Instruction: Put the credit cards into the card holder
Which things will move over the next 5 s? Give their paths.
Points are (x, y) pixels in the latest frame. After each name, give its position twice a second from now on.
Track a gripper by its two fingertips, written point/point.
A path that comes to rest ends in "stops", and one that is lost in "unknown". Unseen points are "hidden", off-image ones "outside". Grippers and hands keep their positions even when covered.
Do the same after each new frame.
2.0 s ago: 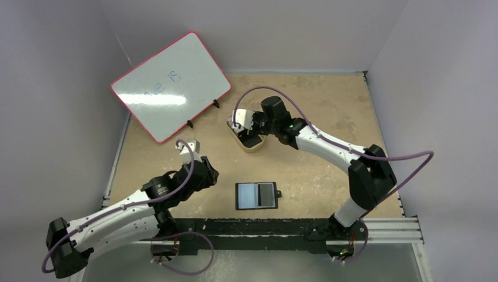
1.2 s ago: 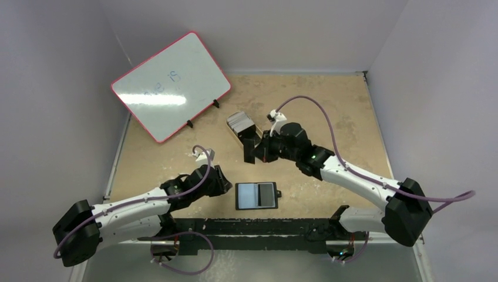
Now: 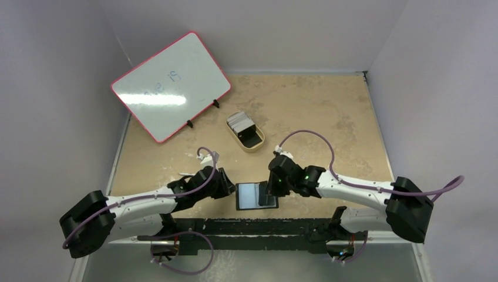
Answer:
black credit card: (265, 193) (265, 195) (263, 189) (263, 191) (263, 192) (263, 193) (262, 193) (264, 195) (263, 196) (257, 195) (255, 192)
robot's right gripper: (265, 192)/(265, 192) (265, 195)/(265, 195) (265, 189)/(265, 189) (267, 190)/(267, 190) (265, 191)/(265, 191) (265, 194)/(265, 194) (265, 194)/(265, 194) (267, 196)/(267, 196) (265, 197)/(265, 197) (262, 197)/(262, 197) (250, 188)/(255, 189)

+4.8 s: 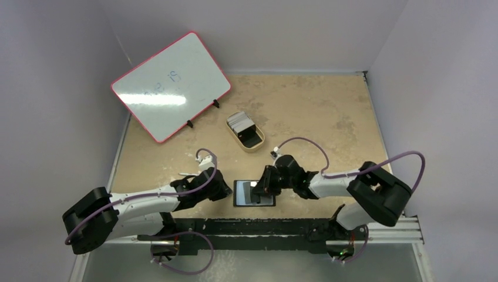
robot's left gripper: (230, 191)/(231, 191) (230, 191)/(231, 191) (234, 189)/(235, 189) (239, 190)/(241, 189) (236, 189)/(237, 189) (239, 186)/(242, 185) (242, 186)/(246, 185) stops
robot's right gripper: (253, 190)/(255, 191) (254, 185)/(260, 185) (258, 185)/(262, 185) (253, 185)/(258, 186) (251, 186)/(256, 187) (262, 186)/(265, 187) (264, 185)/(266, 186) (263, 185)/(265, 185) stops

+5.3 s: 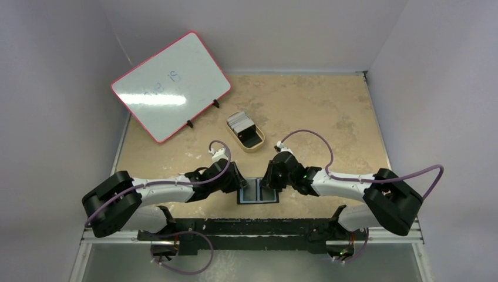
robot's left gripper: (242, 185)/(247, 183) (247, 183)/(252, 182) (245, 185)/(250, 183) (242, 184)/(248, 182) (243, 184)/(249, 182) (246, 184)/(252, 182) (253, 182)/(258, 180) (243, 186)/(249, 184) stops

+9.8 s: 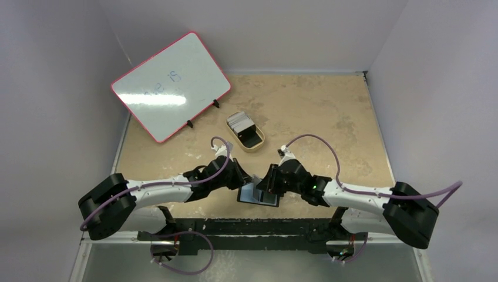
black credit card: (257, 187) (257, 187) (257, 188) (258, 188) (258, 190) (258, 191) (258, 191) (258, 192) (259, 192) (261, 193) (267, 193)
black folding card holder: (259, 192) (259, 192) (259, 192) (260, 191) (264, 190) (266, 189) (266, 189) (266, 189) (267, 189) (268, 190) (274, 190)
robot's left gripper: (253, 179)/(253, 179) (255, 180)/(256, 180) (256, 180)/(256, 180) (254, 181)/(255, 180) (247, 182)/(251, 181) (244, 182)/(248, 180) (233, 179)/(237, 177) (233, 180)/(237, 178) (233, 183)/(236, 181) (241, 185)/(245, 183) (251, 185)/(255, 182)
robot's right gripper: (257, 186)/(261, 187) (257, 184)/(263, 185) (255, 184)/(261, 185) (257, 186)/(262, 186) (264, 189)/(269, 189) (256, 187)/(264, 187) (246, 187)/(259, 185) (251, 186)/(256, 185) (256, 185)/(256, 185) (268, 178)/(271, 178) (271, 183)/(273, 183)

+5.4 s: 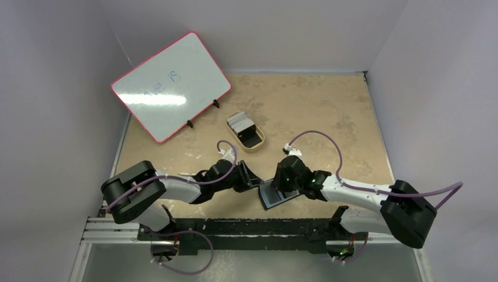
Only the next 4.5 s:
black credit card: (272, 193) (270, 193) (269, 193) (265, 191) (262, 189) (257, 184) (257, 185) (257, 185) (256, 182) (255, 180)
black folding card holder: (279, 191) (278, 190) (277, 190) (274, 190) (270, 189) (265, 185) (265, 185) (265, 185) (263, 182) (262, 181)
robot's left gripper: (259, 183)/(263, 181) (248, 184)/(252, 182) (256, 188)/(261, 185) (254, 184)/(257, 183) (254, 182)/(255, 182) (247, 171)/(248, 171) (245, 177)/(249, 175) (248, 177)/(250, 176) (246, 176)/(247, 175) (250, 170)/(251, 170)
robot's right gripper: (271, 185)/(274, 185) (269, 181)/(273, 181) (267, 185)/(274, 185) (262, 184)/(269, 185) (261, 185)/(267, 186) (260, 179)/(265, 179) (256, 181)/(259, 181) (254, 180)/(258, 180) (258, 175)/(263, 175) (256, 179)/(260, 178)

